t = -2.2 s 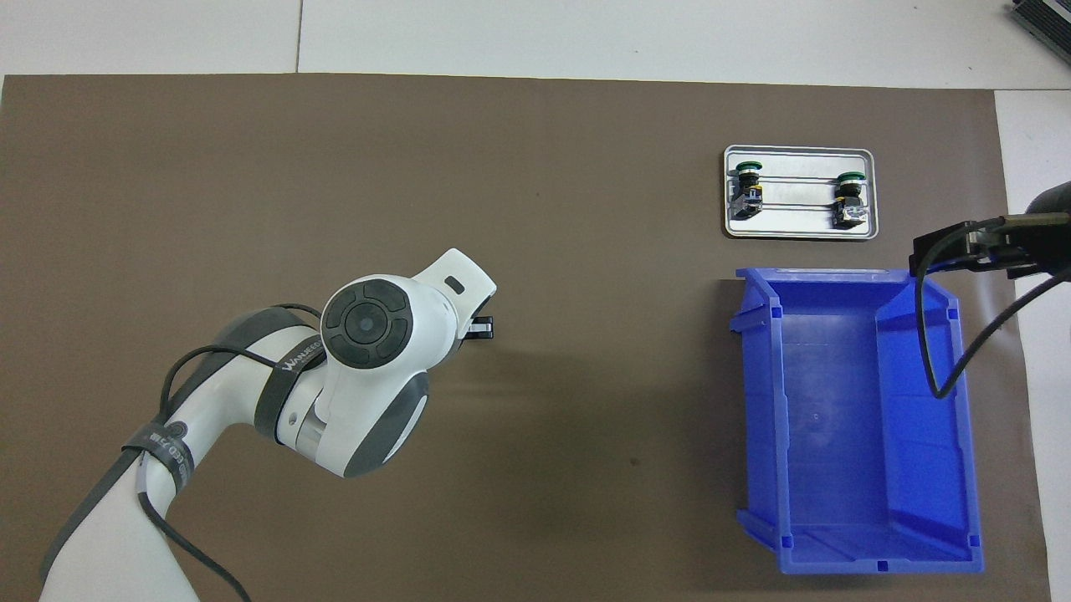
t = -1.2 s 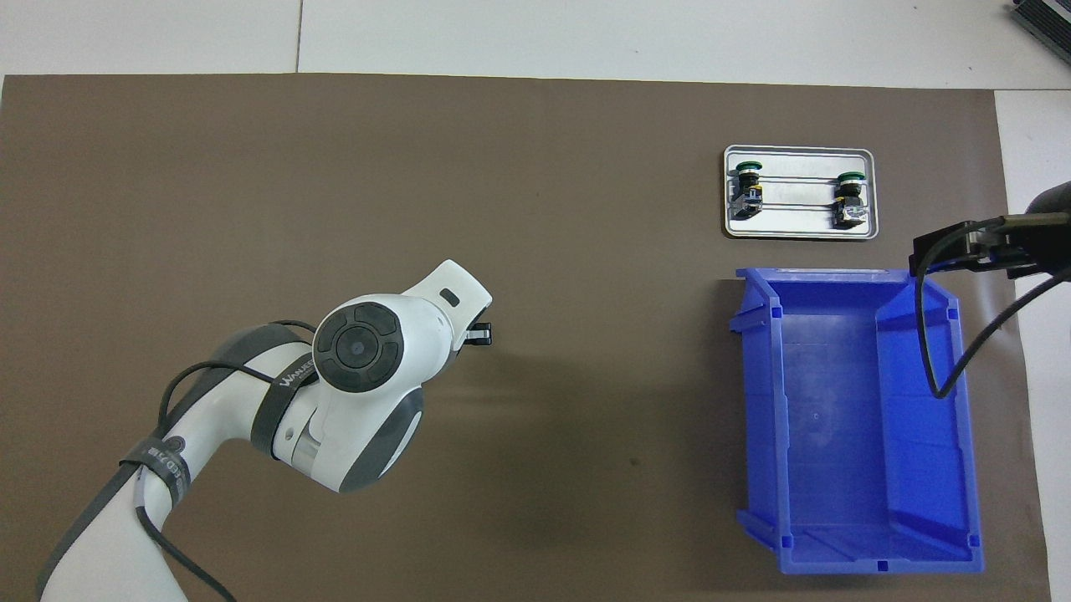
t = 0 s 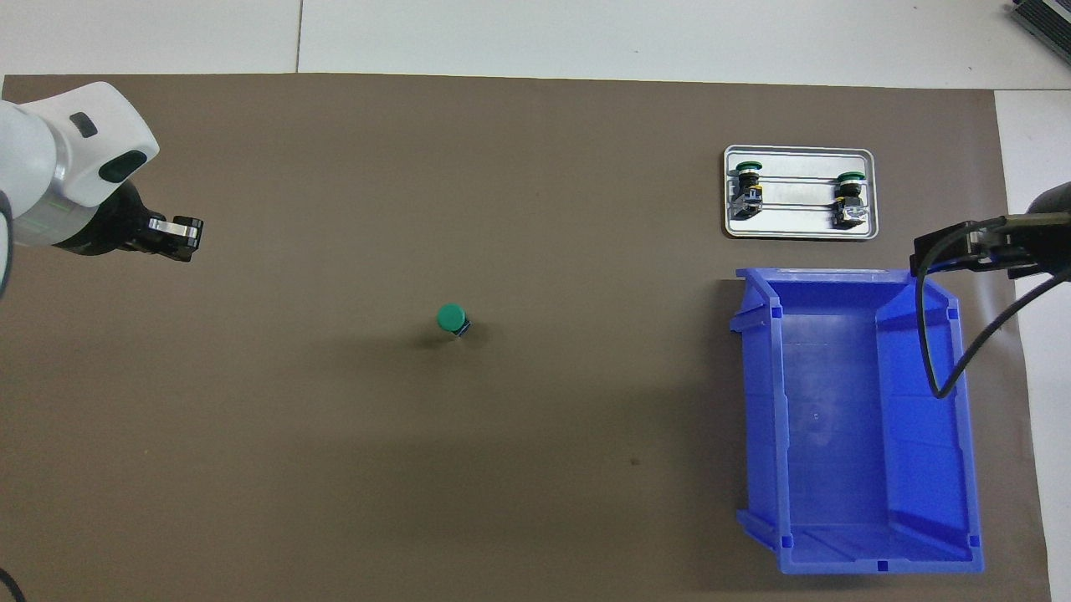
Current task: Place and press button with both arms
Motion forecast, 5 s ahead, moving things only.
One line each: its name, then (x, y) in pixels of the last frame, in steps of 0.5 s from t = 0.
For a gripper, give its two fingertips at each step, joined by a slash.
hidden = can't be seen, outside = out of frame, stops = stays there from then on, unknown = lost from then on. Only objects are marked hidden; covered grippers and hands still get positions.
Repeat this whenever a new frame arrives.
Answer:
robot's left gripper: (185, 250)/(183, 249) (145, 264)/(104, 260) (187, 255)/(99, 246) (196, 278)/(109, 269) stops
robot's right gripper: (1011, 267)/(918, 266) (960, 257)/(872, 244) (746, 285)/(668, 254) (574, 299)/(511, 262) (494, 326)/(436, 298) (480, 323)/(424, 299) (482, 326)/(427, 303) (480, 327)/(435, 308) (472, 324)/(446, 313) (525, 278)/(496, 266) (714, 194)/(679, 181)

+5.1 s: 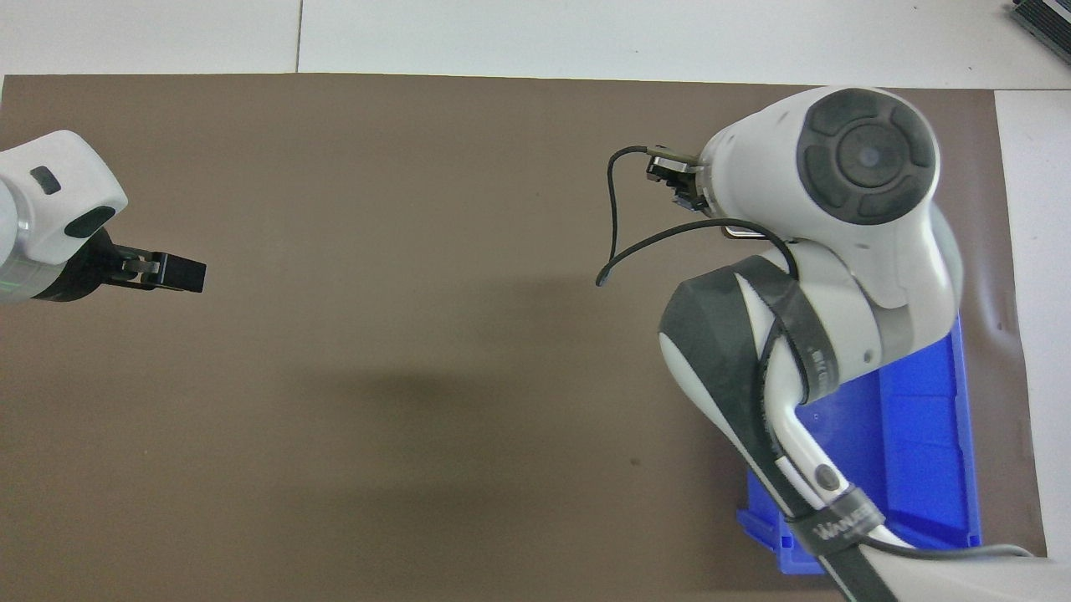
green push button: hidden hidden (851, 302) (851, 335) (832, 340) (820, 346) stops
robot's right gripper: (750, 190)/(715, 179) (858, 239)/(824, 231) (841, 324)/(811, 319) (843, 334)/(817, 328) (835, 338)/(809, 333) (845, 343)/(801, 334) (866, 323)/(809, 313) (992, 305)/(914, 292) (999, 282)/(907, 274) (998, 269)/(905, 263) (1024, 274)/(927, 271)

